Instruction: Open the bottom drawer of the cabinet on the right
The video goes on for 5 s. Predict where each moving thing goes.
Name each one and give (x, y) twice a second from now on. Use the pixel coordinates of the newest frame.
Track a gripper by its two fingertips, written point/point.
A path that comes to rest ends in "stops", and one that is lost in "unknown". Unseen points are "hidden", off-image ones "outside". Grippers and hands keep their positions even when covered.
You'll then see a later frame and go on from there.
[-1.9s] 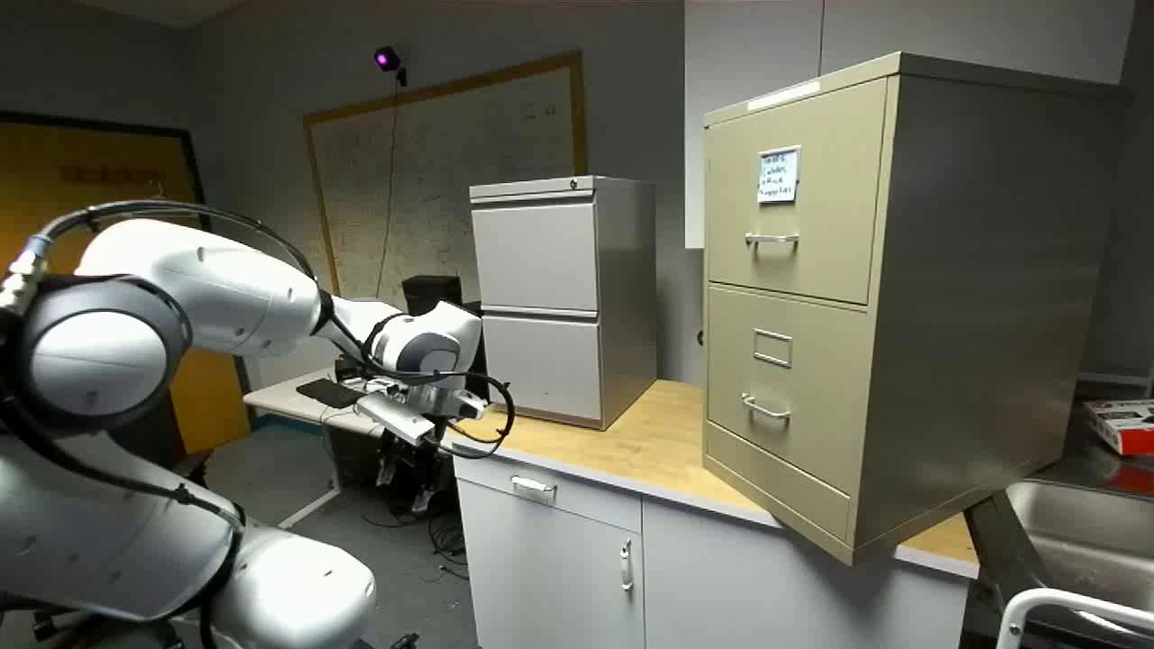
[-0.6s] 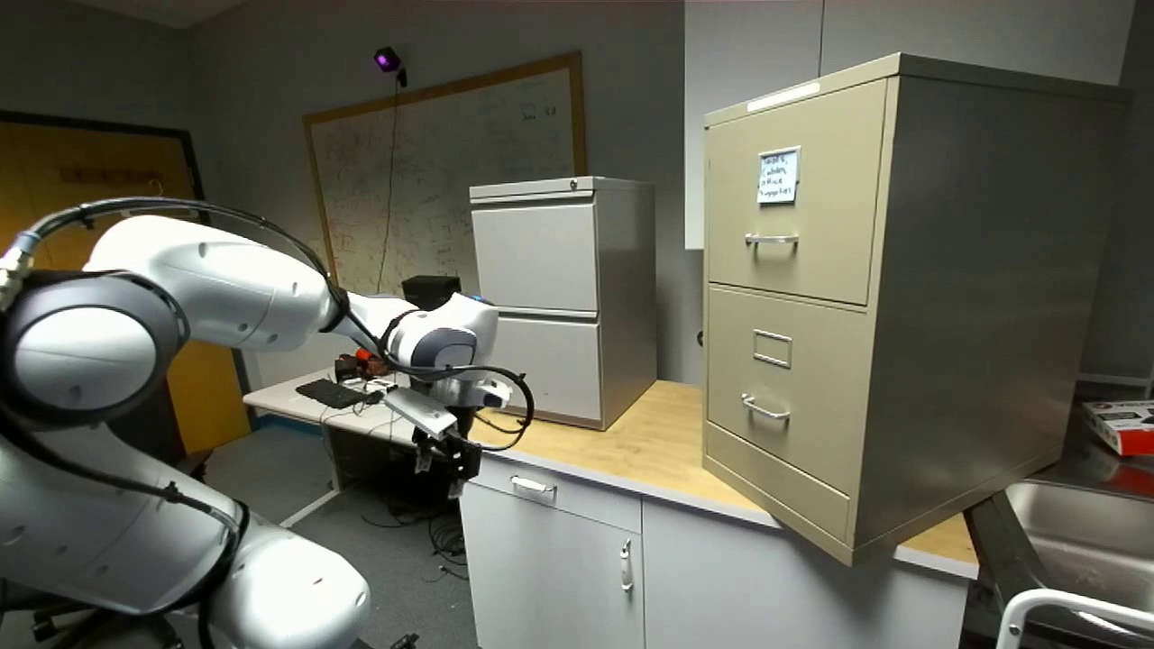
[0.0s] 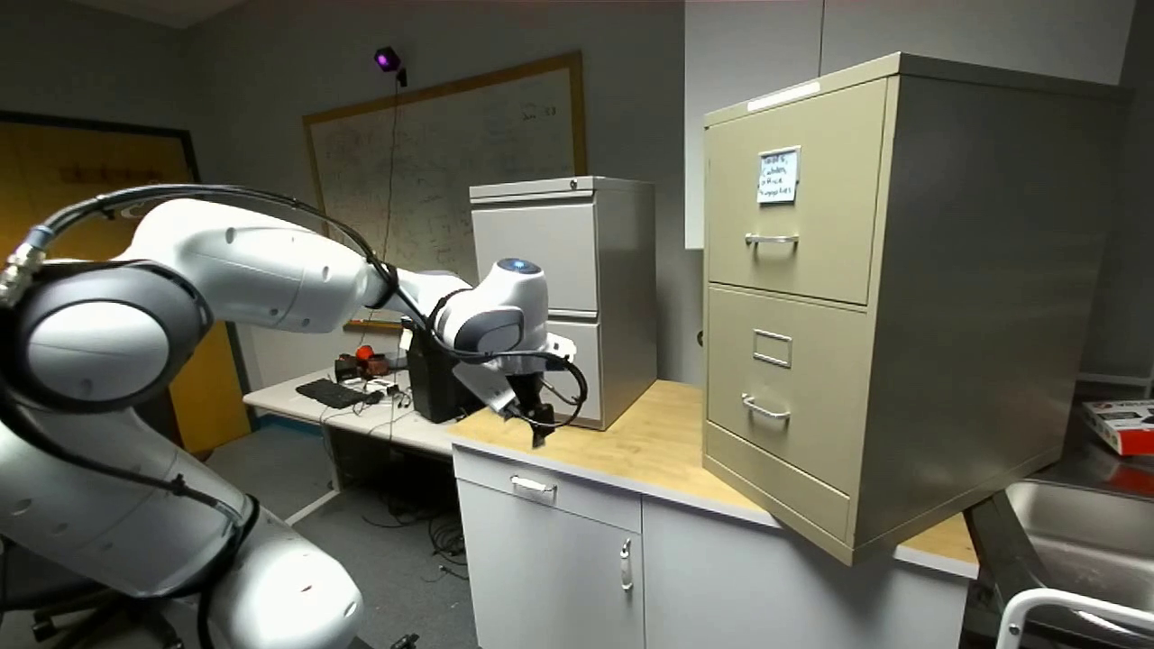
gripper: (537, 444)/(510, 419) (607, 423)/(582, 393) (656, 424)/(637, 385) (703, 429)/(692, 384) (739, 433)/(737, 385) (756, 440)/(761, 394) (767, 445)/(774, 401) (751, 454)/(758, 413) (755, 433)/(757, 412) (755, 418)/(755, 410) (755, 413)/(755, 409)

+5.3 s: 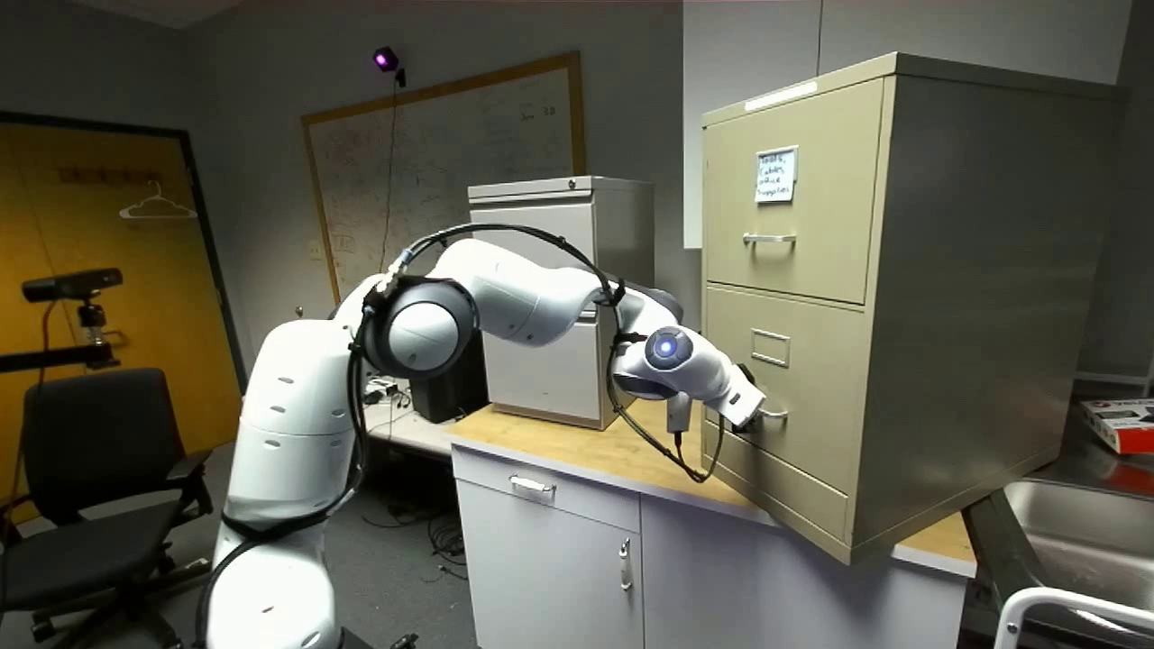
beige metal filing cabinet drawer: (783, 384) (783, 384) (783, 384) (782, 384) (779, 385) (776, 386) (760, 394) (743, 403) (719, 415) (703, 423) (698, 425)
gripper: (754, 412)/(754, 407) (752, 409)/(752, 404) (752, 408)/(751, 404) (751, 408)/(750, 403) (748, 406)/(749, 402) (740, 409)/(740, 404) (710, 419)/(710, 415) (676, 432)/(676, 427) (635, 446)/(635, 441) (603, 464)/(601, 451) (606, 492)/(599, 452)

